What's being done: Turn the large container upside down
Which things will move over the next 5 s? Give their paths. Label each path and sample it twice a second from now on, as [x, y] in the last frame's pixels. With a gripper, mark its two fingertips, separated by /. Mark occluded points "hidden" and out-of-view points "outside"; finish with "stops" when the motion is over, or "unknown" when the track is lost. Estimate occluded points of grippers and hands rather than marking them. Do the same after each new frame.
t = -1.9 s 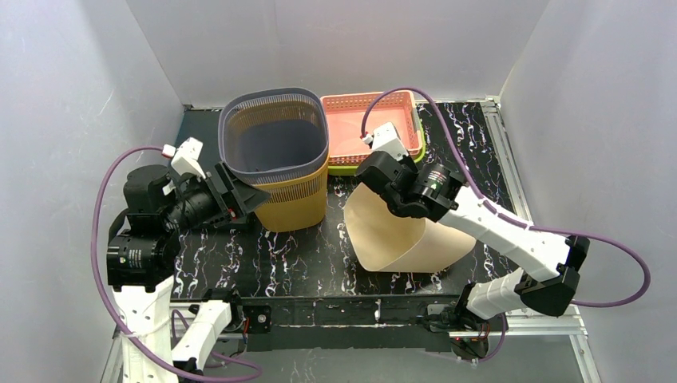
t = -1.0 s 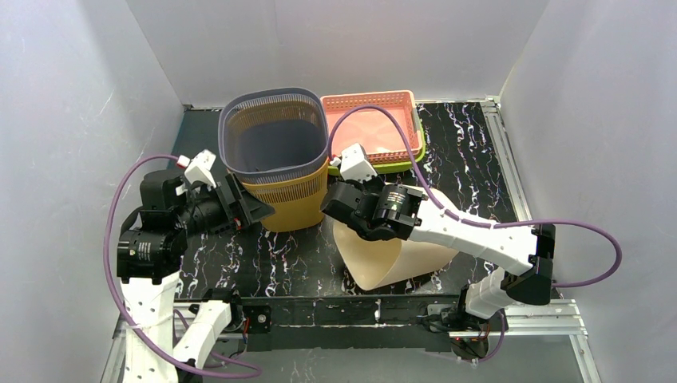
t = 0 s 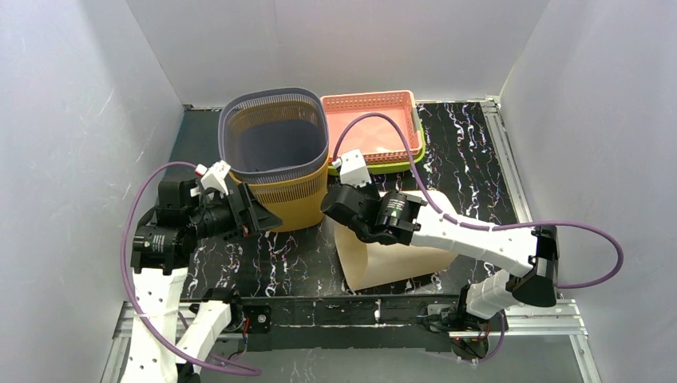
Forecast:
cream plastic bin: [397, 239] [400, 246] [400, 246] [399, 245] [397, 245] [396, 245] [393, 245] [392, 244] [396, 233] [399, 225] [397, 223]
robot's left gripper: [262, 229]/[282, 220] [282, 237]/[305, 235] [311, 241]/[339, 243] [321, 237]/[351, 238] [330, 241]/[360, 242] [338, 243]/[359, 244] [342, 244]/[348, 244] [342, 247]/[346, 247] [345, 251]/[349, 252] [348, 254]/[353, 254] [352, 246]/[357, 247]
robot's right gripper: [352, 203]/[367, 197] [345, 208]/[372, 201] [423, 180]/[457, 182] [444, 184]/[472, 196] [435, 204]/[461, 215] [428, 212]/[448, 222] [426, 216]/[444, 225] [431, 211]/[443, 218] [434, 193]/[445, 200] [431, 181]/[442, 185] [420, 189]/[430, 193]

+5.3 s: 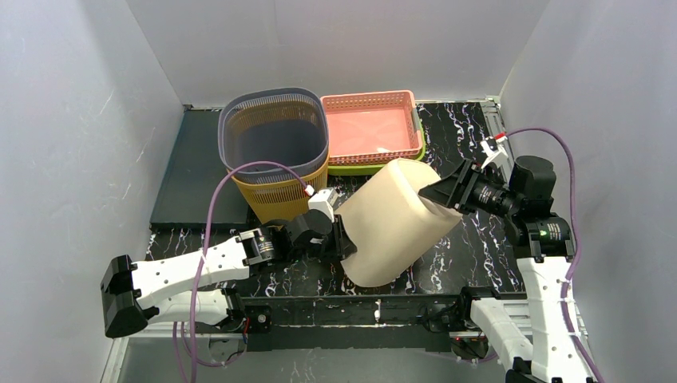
cream plastic bin: [397, 222] [386, 225] [377, 229] [369, 234] [365, 234] [381, 226] [421, 212] [471, 195] [484, 190] stops
robot's left gripper: [351, 246]/[356, 246] [335, 251]/[341, 251] [325, 255]/[331, 255] [316, 254]/[325, 253] [283, 259]/[304, 255] stops
robot's right gripper: [419, 190]/[429, 194] [414, 194]/[426, 197] [383, 201]/[399, 199] [355, 213]/[381, 200] [327, 224]/[356, 198] [338, 225]/[366, 202] [405, 195]/[441, 187] [450, 169]/[488, 169] [467, 141]/[506, 150] [503, 169]/[537, 193] [488, 164]/[518, 187]

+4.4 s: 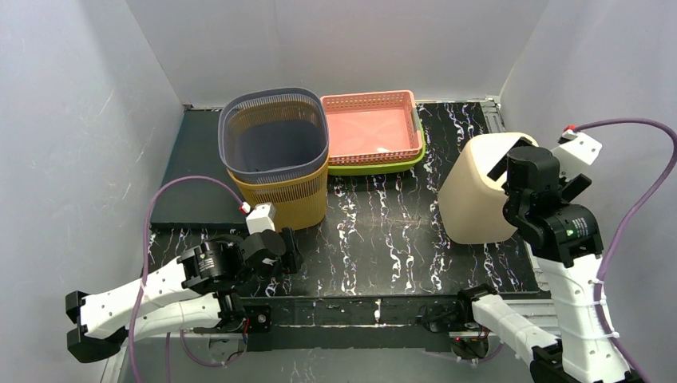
cream plastic bin: [484, 189] [484, 189] [480, 176] [478, 166] [478, 166] [479, 164] [485, 155] [485, 151] [482, 146] [479, 139] [466, 118]
robot's left gripper: [279, 261]/[303, 258] [278, 260]/[304, 257] [279, 261]/[304, 259] [279, 261]/[305, 259] [282, 261]/[308, 260] [282, 260]/[308, 259] [279, 261]/[305, 260] [279, 260]/[305, 258] [284, 259]/[312, 258] [290, 257]/[317, 258] [294, 254]/[321, 255]
robot's right gripper: [508, 165]/[544, 188] [487, 165]/[517, 188] [498, 157]/[524, 181] [491, 150]/[518, 172] [476, 154]/[509, 164] [469, 156]/[507, 155] [466, 130]/[498, 128] [478, 121]/[515, 130] [500, 133]/[524, 155] [493, 121]/[513, 144] [479, 95]/[505, 113]

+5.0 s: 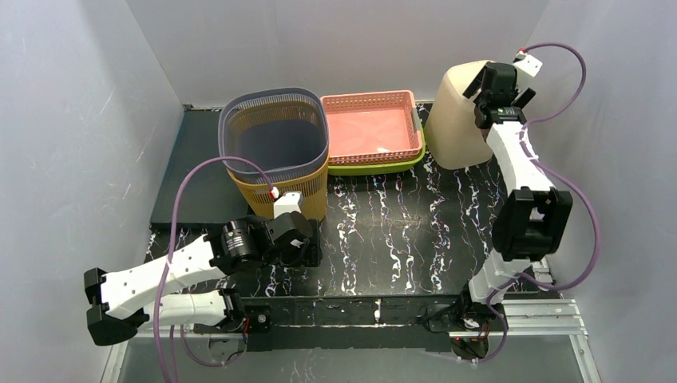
cream plastic bin: [465, 116] [465, 114] [471, 112] [478, 106] [483, 103] stops
robot's left gripper: [293, 254]/[321, 255] [291, 255]/[319, 256] [292, 249]/[320, 250] [289, 248]/[318, 250] [288, 249]/[317, 250] [296, 243]/[324, 247] [271, 226]/[299, 228] [229, 196]/[260, 194] [189, 173]/[233, 169] [203, 155]/[242, 146] [219, 154]/[238, 149]
robot's right gripper: [481, 91]/[506, 109] [465, 81]/[498, 87] [443, 95]/[473, 86] [453, 83]/[481, 74] [458, 78]/[487, 71] [442, 61]/[476, 55] [398, 109]/[425, 114] [354, 150]/[375, 153] [334, 163]/[356, 162] stops

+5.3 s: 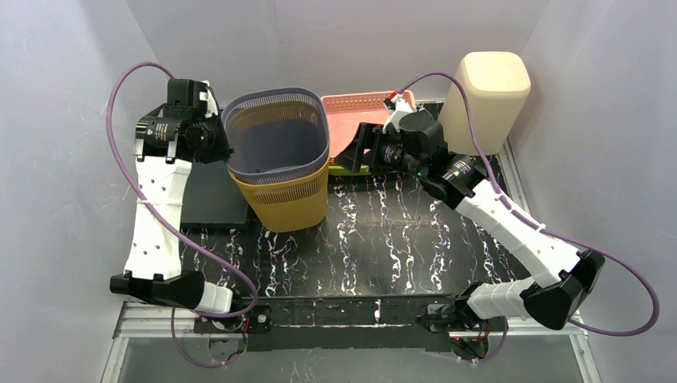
gray slotted basket: [277, 147] [275, 149] [273, 151] [271, 150] [268, 149] [271, 152] [276, 158] [278, 162] [278, 162] [277, 167] [275, 172]
orange slotted basket: [279, 169] [278, 173] [276, 177] [275, 177] [274, 177] [278, 177] [280, 178] [280, 179] [281, 179] [279, 186] [276, 194]
robot's left gripper: [226, 156]/[230, 155] [223, 157]/[226, 156] [216, 153]/[219, 152] [207, 151]/[210, 149] [207, 153]/[210, 152] [211, 153]/[214, 151] [196, 163]/[217, 154] [214, 158]/[238, 150] [222, 159]/[225, 159] [217, 163]/[219, 162] [213, 165]/[215, 164]
robot's right gripper: [335, 159]/[359, 159] [338, 158]/[362, 158] [337, 158]/[359, 158] [335, 154]/[354, 153] [313, 125]/[336, 122] [318, 136]/[334, 132] [333, 126]/[333, 126] [320, 142]/[344, 137] [317, 150]/[340, 145] [314, 144]/[335, 141] [322, 141]/[330, 140]

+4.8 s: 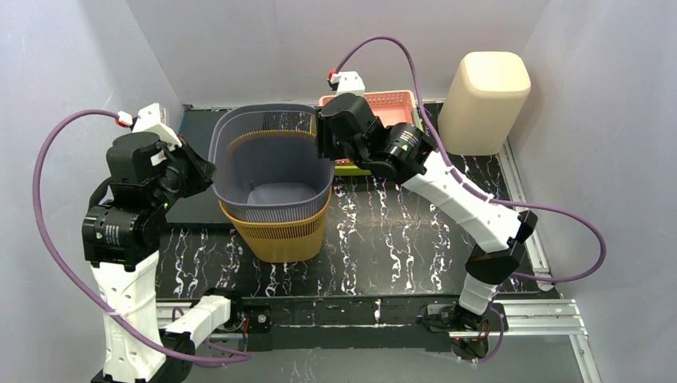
gray slotted basket: [273, 172] [278, 171] [277, 169] [275, 167] [281, 149] [317, 125] [386, 115] [444, 148] [433, 199] [421, 207] [417, 205]
robot's left gripper: [212, 165]/[214, 164] [218, 167]/[220, 166] [181, 183]/[215, 166] [177, 222]/[208, 199] [187, 232]/[215, 209] [202, 229]/[229, 208] [220, 218]/[242, 201] [225, 197]/[236, 189] [216, 171]/[226, 166] [194, 153]/[218, 138] [223, 183]/[246, 177]
robot's right gripper: [317, 141]/[333, 139] [330, 138]/[330, 138] [326, 138]/[326, 138] [328, 129]/[328, 129] [336, 114]/[336, 114] [383, 78]/[383, 78] [463, 70]/[463, 70] [522, 124]/[522, 124] [489, 178]/[489, 178] [471, 174]/[471, 174] [456, 166]/[456, 166]

